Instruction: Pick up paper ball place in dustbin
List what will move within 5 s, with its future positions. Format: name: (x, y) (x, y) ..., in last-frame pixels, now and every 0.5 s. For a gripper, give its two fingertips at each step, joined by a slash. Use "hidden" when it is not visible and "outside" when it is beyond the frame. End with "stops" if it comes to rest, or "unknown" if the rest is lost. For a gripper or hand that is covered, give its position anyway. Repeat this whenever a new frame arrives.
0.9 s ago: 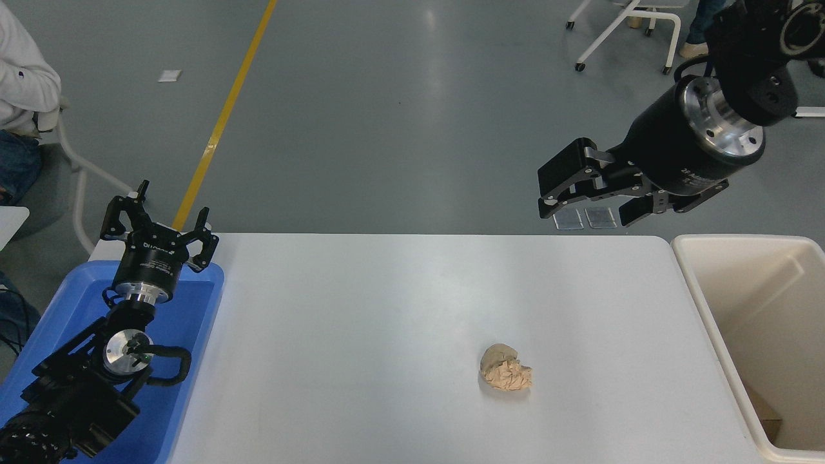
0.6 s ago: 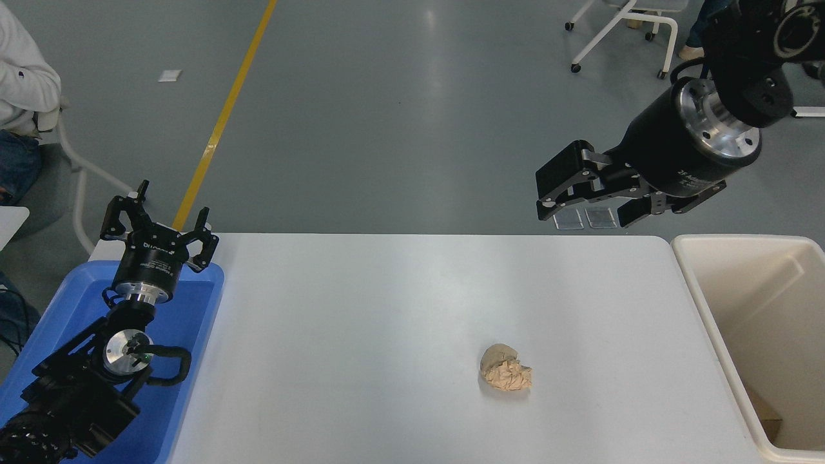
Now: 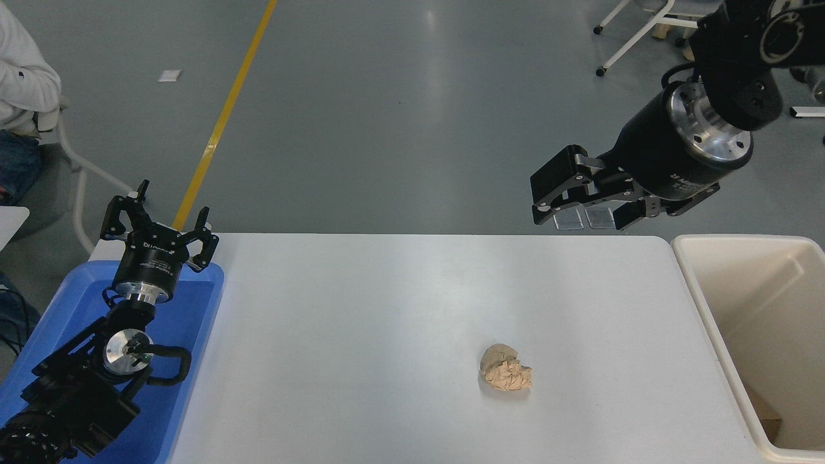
crumpled brown paper ball: (505, 369) (505, 369) (505, 369) (505, 369) (505, 369) (505, 369) (505, 369) (505, 369) (506, 371) (511, 377) (517, 345)
robot's right gripper: (543, 215)/(618, 221) (544, 218)/(618, 225) (544, 218)/(616, 227) (542, 206)/(613, 216) (545, 231)/(611, 241) (521, 286)/(580, 293) (487, 321)/(537, 331) (484, 336)/(531, 351) (488, 352)/(535, 367) (512, 370)/(513, 370) (519, 342)/(519, 342)

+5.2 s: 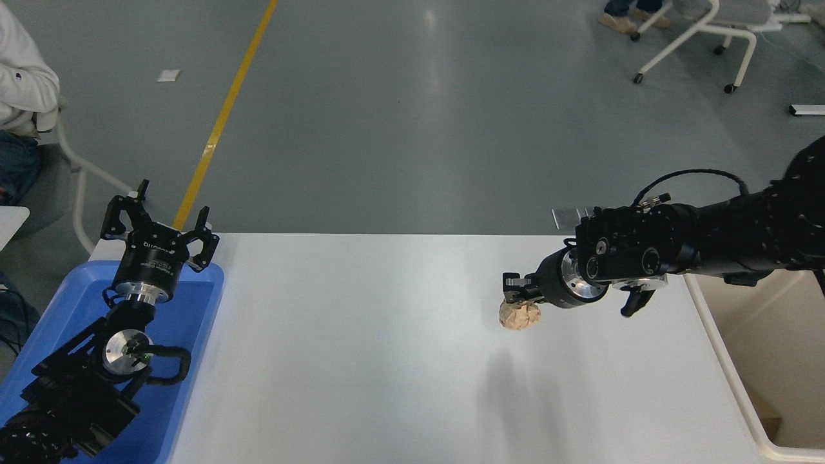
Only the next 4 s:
crumpled brown paper ball: (520, 312) (535, 168) (564, 113) (693, 122) (789, 206) (818, 292) (784, 355) hidden hidden
robot's right gripper: (520, 304)/(520, 304) (536, 146)/(536, 146) (566, 92)/(566, 92) (699, 94)/(699, 94) (813, 191)/(813, 191) outside outside (816, 253)/outside (772, 160)/(784, 211)

